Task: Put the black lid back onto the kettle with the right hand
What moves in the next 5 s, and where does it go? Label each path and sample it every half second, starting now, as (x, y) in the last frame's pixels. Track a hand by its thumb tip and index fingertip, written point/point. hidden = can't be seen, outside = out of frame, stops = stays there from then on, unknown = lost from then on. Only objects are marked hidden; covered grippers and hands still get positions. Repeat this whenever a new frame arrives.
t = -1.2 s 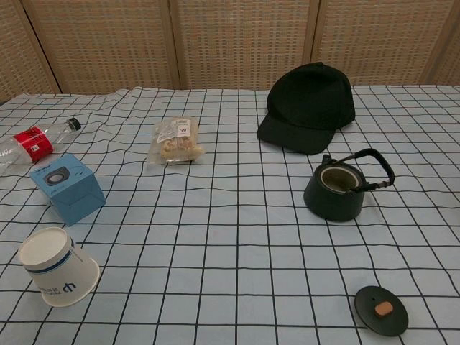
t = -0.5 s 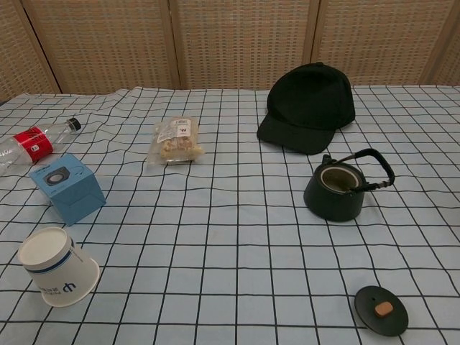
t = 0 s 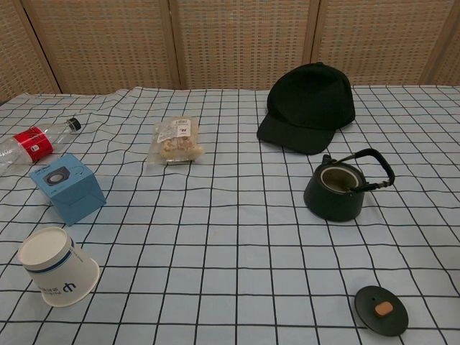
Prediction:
black lid with wooden knob: (381, 310) (381, 310) (381, 310) (381, 310) (381, 310) (378, 307) (386, 278) (387, 214) (366, 165) (346, 170) (341, 169)
right robot hand: outside (457, 329)/(390, 252) (436, 344)/(361, 273) (411, 344)/(344, 282) (395, 341)/(348, 289) (390, 339)/(351, 290) (396, 309)/(359, 259) (394, 242)/(364, 196) (368, 187)/(348, 149) (348, 190)/(330, 155) (343, 188)/(326, 154)

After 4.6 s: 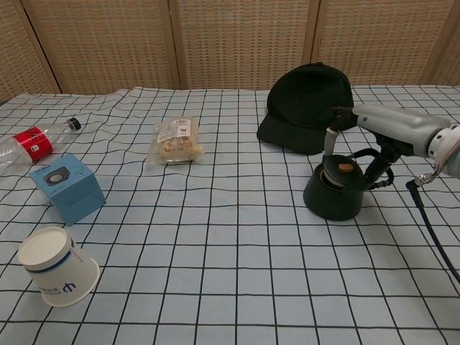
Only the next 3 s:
right robot hand: (345, 190)/(327, 156) (342, 188)/(326, 154) (349, 183)/(324, 127) (362, 175)/(340, 135) (360, 180)/(340, 152) (357, 190)/(336, 165) (355, 196)/(334, 172)

